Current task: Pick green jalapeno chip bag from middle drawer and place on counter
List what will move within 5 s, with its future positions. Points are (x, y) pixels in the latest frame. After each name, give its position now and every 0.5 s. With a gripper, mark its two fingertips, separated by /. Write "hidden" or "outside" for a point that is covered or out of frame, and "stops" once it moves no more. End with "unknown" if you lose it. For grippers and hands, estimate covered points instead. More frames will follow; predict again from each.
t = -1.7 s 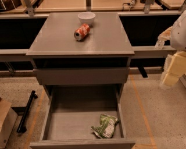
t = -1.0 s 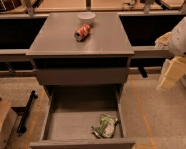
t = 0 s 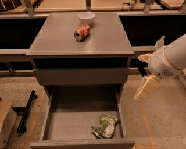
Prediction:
robot gripper with beige fingers: (137, 99)/(139, 58) (135, 106)/(136, 68) (133, 113)/(134, 79) (124, 120)/(127, 89) (119, 122)/(122, 92) (116, 122)/(118, 94) (112, 123)/(114, 98) (108, 126)/(111, 103) (106, 129)/(109, 109) (104, 131)/(108, 116) (104, 130)/(107, 120)

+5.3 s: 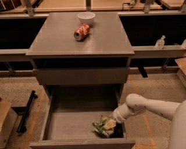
green jalapeno chip bag: (104, 127) (104, 119) (107, 103) (110, 83) (111, 64) (111, 47) (111, 32) (109, 25) (109, 31) (109, 36) (109, 38)
robot gripper with beige fingers: (104, 128)/(106, 121) (105, 117)/(106, 112) (108, 99)/(109, 95) (111, 79)/(112, 74) (111, 59)/(112, 54) (111, 41)/(112, 36) (112, 27)/(113, 21) (110, 21)/(112, 16) (110, 27)/(112, 23) (109, 33)/(112, 26) (108, 37)/(113, 23)

